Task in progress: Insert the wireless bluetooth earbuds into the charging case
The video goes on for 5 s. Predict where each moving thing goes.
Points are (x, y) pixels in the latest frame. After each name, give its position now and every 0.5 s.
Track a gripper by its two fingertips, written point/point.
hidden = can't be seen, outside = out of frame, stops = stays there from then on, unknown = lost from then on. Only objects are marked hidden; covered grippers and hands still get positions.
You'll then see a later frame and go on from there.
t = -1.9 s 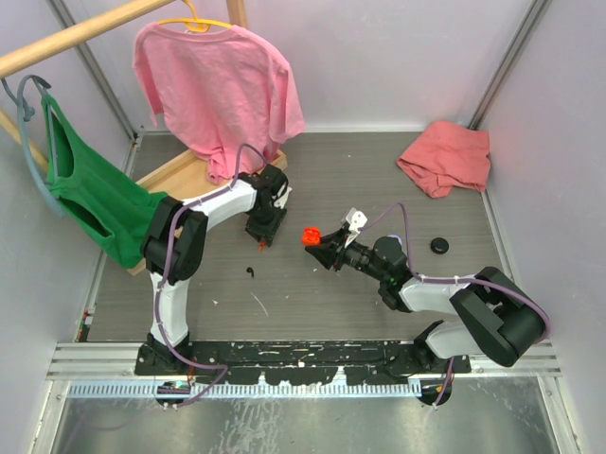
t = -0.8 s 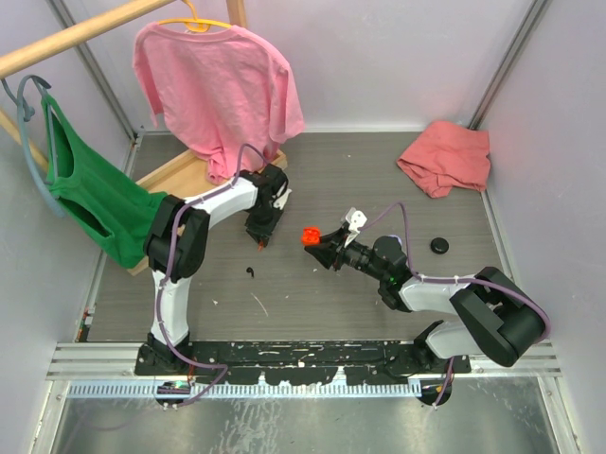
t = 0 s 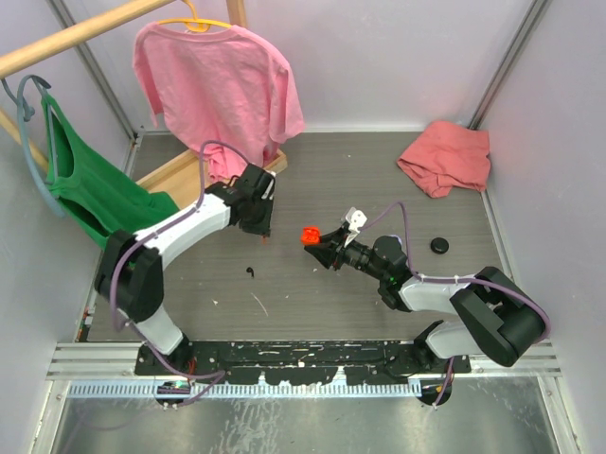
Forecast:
robot's left gripper: (263, 233)/(267, 234) (270, 225)/(274, 225) (288, 232)/(293, 232) (298, 231)/(303, 231) (305, 233)/(309, 233) (305, 234)/(310, 235) (304, 239)/(309, 239) (294, 238)/(308, 239) (263, 225)/(286, 225) (237, 216)/(261, 213) (238, 211)/(258, 203)

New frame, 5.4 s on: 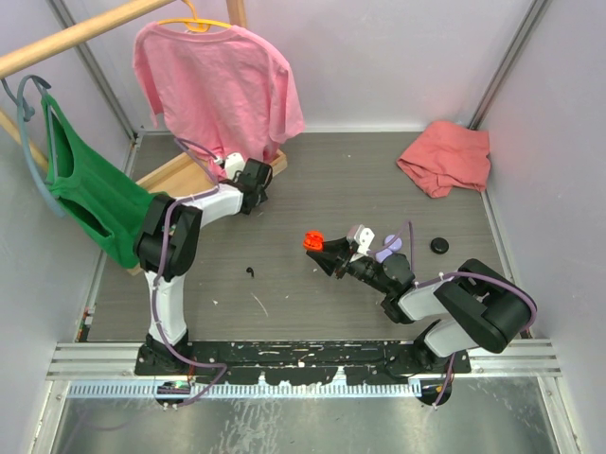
orange earbud: hidden hidden (259, 215) (267, 236) (268, 245) (267, 249) (267, 249) (267, 249) hidden hidden hidden
robot's left gripper: (237, 204)/(253, 196) (241, 201)/(247, 197) (248, 208)/(252, 206) (264, 232)/(268, 232) (258, 242)/(269, 244) (257, 245)/(269, 246) (262, 244)/(268, 244) (264, 245)/(268, 245) (267, 231)/(272, 231) (284, 224)/(288, 225) (311, 232)/(314, 235)

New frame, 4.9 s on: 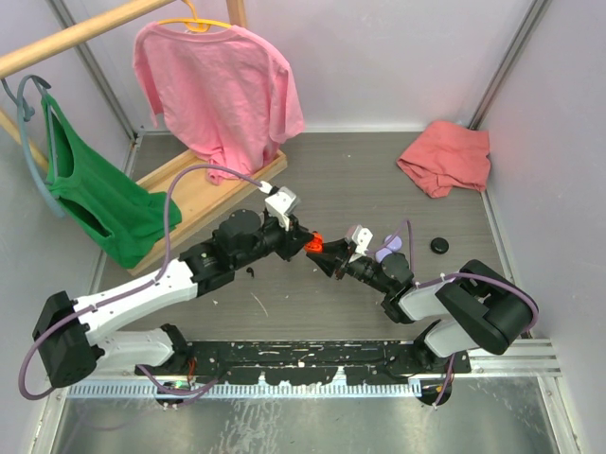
orange charging case: (313, 242) (314, 243) (314, 243) (314, 243) (315, 243) (314, 242) (312, 241) (309, 241) (305, 242) (301, 249) (304, 250)
robot's left gripper: (308, 231)/(311, 233) (315, 235)/(318, 238) (313, 235)/(316, 238) (315, 237)/(318, 240) (313, 237)/(318, 243) (306, 232)/(322, 248) (289, 225)/(313, 242) (285, 237)/(305, 245) (300, 242)/(313, 247) (304, 241)/(313, 245) (292, 235)/(303, 241)
robot's right gripper: (307, 252)/(312, 244) (307, 252)/(312, 244) (307, 252)/(312, 244) (307, 252)/(312, 244) (307, 251)/(312, 244) (308, 251)/(312, 243) (307, 251)/(311, 243) (303, 253)/(306, 245) (296, 256)/(298, 247) (294, 260)/(295, 252) (298, 261)/(299, 254)

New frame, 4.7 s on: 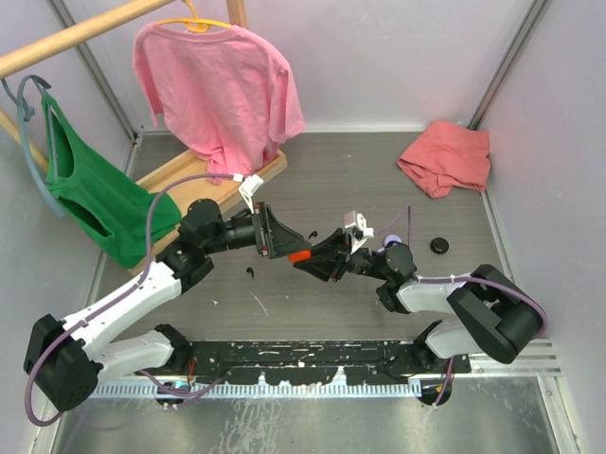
orange charging case: (299, 253) (315, 245) (356, 233) (371, 236) stops
black charging case: (439, 246) (439, 246) (439, 246) hidden hidden hidden (439, 246) (439, 246) (437, 247) (428, 252) (421, 255)
robot's left gripper: (303, 238)/(310, 242) (265, 230)/(287, 236) (199, 224)/(235, 231) (181, 230)/(219, 236) (176, 232)/(214, 236) stops
robot's right gripper: (294, 263)/(295, 254) (307, 251)/(310, 246) (349, 239)/(356, 239) (365, 244)/(372, 246) (369, 243)/(382, 245) (378, 234)/(398, 237) (416, 227)/(447, 237) (430, 223)/(458, 238) (423, 225)/(447, 239) (417, 235)/(440, 248) (408, 248)/(430, 260)

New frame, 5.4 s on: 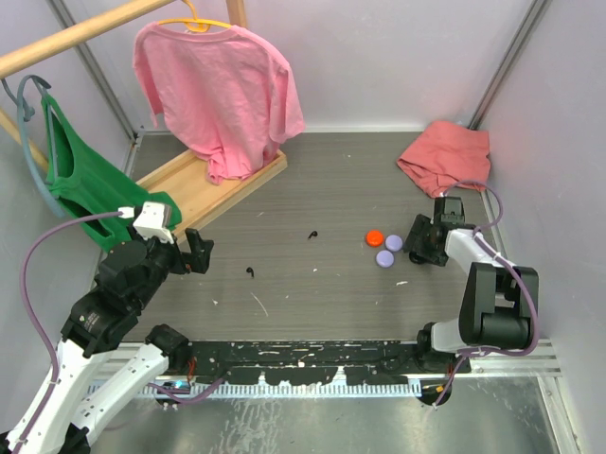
black charging case: (418, 255) (418, 255) hidden hidden (349, 232) (335, 232) (318, 239) (315, 241) (314, 241) (313, 241) (303, 242)
robot's left gripper: (175, 235)/(212, 239) (175, 235)/(212, 239) (176, 235)/(213, 240) (196, 237)/(230, 243) (228, 234)/(256, 238) (262, 231)/(285, 232) (286, 236)/(303, 239) (300, 239)/(313, 241) (306, 242)/(314, 243) (308, 241)/(314, 243) (296, 239)/(301, 242)
robot's right gripper: (406, 252)/(428, 261) (410, 254)/(429, 261) (407, 252)/(425, 258) (378, 232)/(397, 233) (349, 232)/(366, 229) (326, 235)/(342, 226) (308, 246)/(322, 232) (306, 249)/(320, 234) (305, 250)/(318, 235) (305, 250)/(318, 235) (301, 258)/(317, 234)

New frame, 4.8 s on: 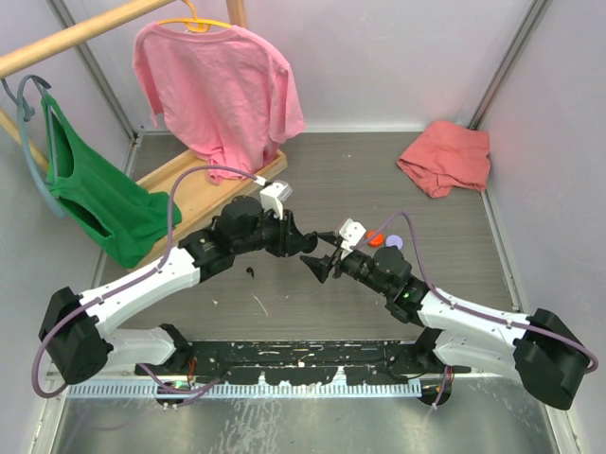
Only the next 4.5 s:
black charging case: (309, 242) (294, 242) (299, 258) (305, 261) (303, 261) (302, 261) (303, 258) (303, 256) (304, 255) (312, 243)
robot's left gripper: (303, 240)/(308, 242) (288, 239)/(292, 244) (294, 254)/(297, 259) (299, 257)/(301, 263) (300, 257)/(301, 264) (293, 249)/(300, 269) (295, 242)/(305, 261) (290, 236)/(303, 253) (285, 229)/(302, 246) (274, 227)/(296, 240)
robot's right gripper: (301, 256)/(318, 235) (309, 258)/(320, 234) (303, 271)/(305, 248) (302, 274)/(301, 256) (302, 272)/(301, 263) (301, 270)/(301, 261) (301, 269)/(301, 259) (302, 268)/(302, 259) (303, 268)/(302, 258) (313, 254)/(317, 246)

